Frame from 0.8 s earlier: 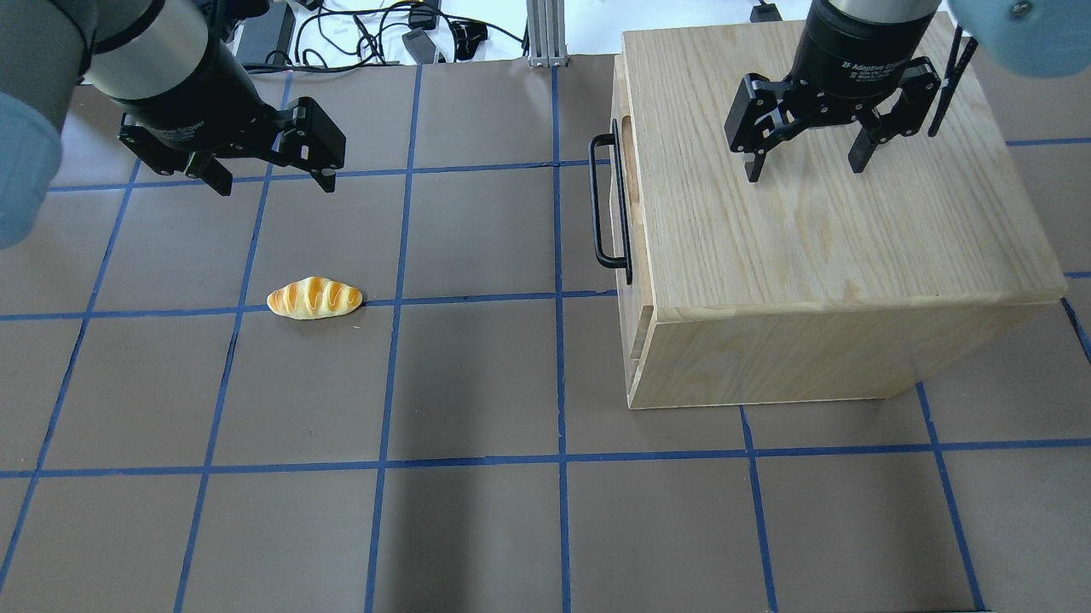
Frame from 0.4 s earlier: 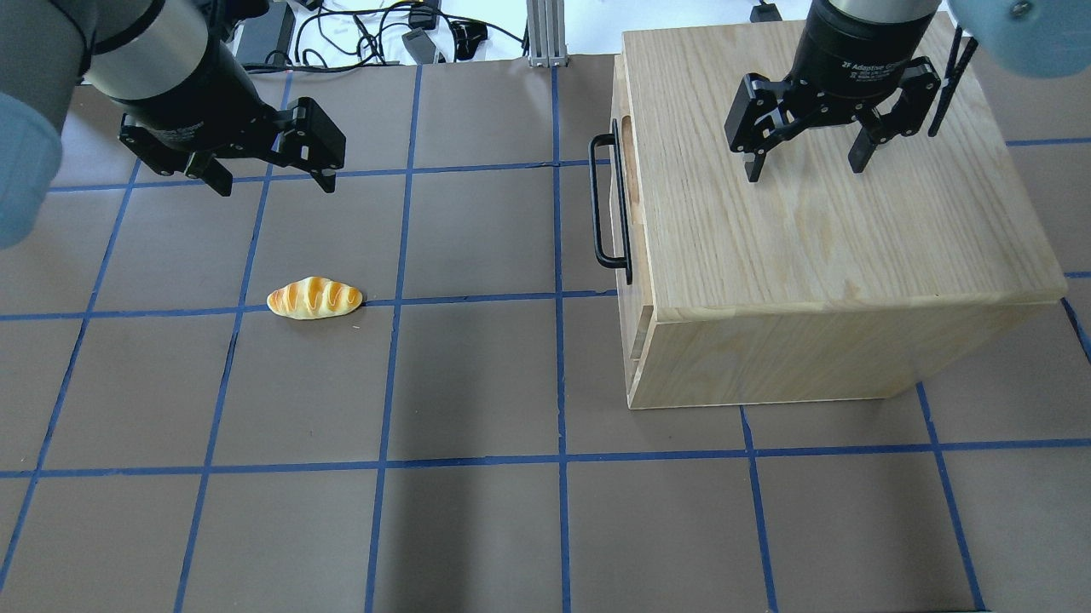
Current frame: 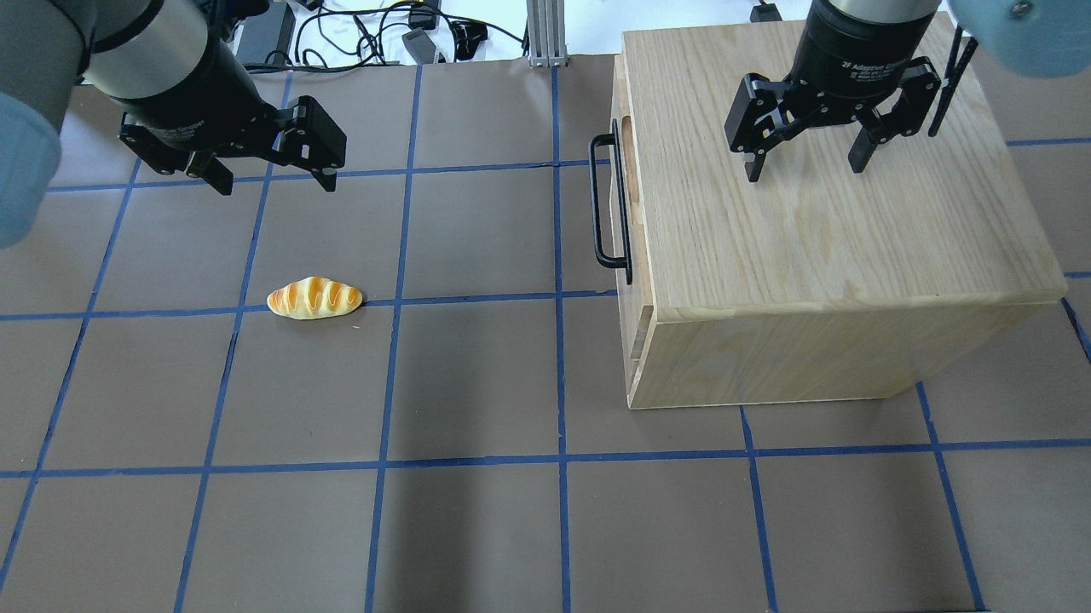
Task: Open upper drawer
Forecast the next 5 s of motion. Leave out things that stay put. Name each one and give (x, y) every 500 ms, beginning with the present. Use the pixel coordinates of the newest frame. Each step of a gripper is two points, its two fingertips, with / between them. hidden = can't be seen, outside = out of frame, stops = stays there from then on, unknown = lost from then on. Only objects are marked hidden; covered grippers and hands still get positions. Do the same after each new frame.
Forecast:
upper wooden drawer with black handle: (730, 204) (730, 204) (730, 204) (730, 204) (730, 204) (728, 204) (706, 206) (619, 209) (552, 212) (537, 213) (537, 213)
robot's left gripper: (234, 187)/(330, 183) (235, 187)/(330, 184) (302, 199)/(388, 190) (450, 205)/(526, 188) (528, 205)/(598, 187) (538, 213)/(605, 198) (501, 209)/(567, 194) (424, 201)/(488, 181) (359, 208)/(424, 186) (304, 205)/(380, 183) (226, 219)/(321, 205)

